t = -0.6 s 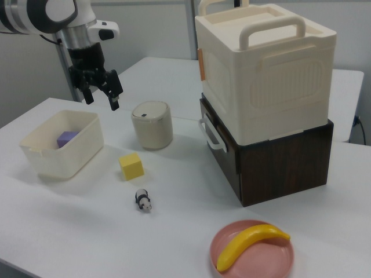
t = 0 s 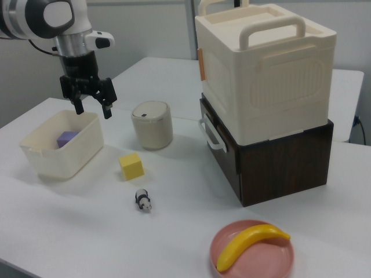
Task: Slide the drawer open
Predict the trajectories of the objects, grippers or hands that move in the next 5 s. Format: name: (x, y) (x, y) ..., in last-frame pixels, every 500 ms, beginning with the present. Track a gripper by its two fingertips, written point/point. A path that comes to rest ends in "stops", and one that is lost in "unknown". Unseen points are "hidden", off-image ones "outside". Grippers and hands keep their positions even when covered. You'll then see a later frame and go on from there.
gripper: (109, 118)/(83, 114) (115, 112)/(89, 110) (146, 118)/(116, 125) (188, 129)/(161, 138) (208, 127)/(182, 139) (215, 131)/(191, 144) (212, 131)/(187, 143) (208, 124)/(184, 137) (214, 128)/(190, 140) (212, 130)/(193, 140) (210, 133)/(196, 140)

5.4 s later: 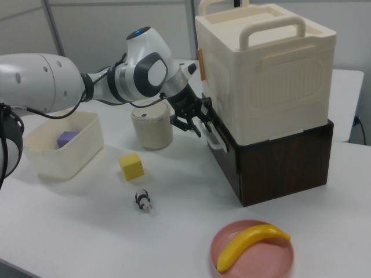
wooden drawer with white handle: (254, 130) (254, 130) (254, 130) (254, 130) (239, 134) (223, 137) (219, 138) stops
gripper: (212, 131)/(202, 136) (210, 131)/(205, 134) (209, 131)/(205, 133) (208, 131)/(205, 133) (199, 134)/(196, 135) (178, 137)/(175, 139) (143, 137)/(143, 138) (145, 138)/(143, 139) (139, 128)/(117, 133) (131, 110)/(109, 106) (129, 114)/(107, 109)

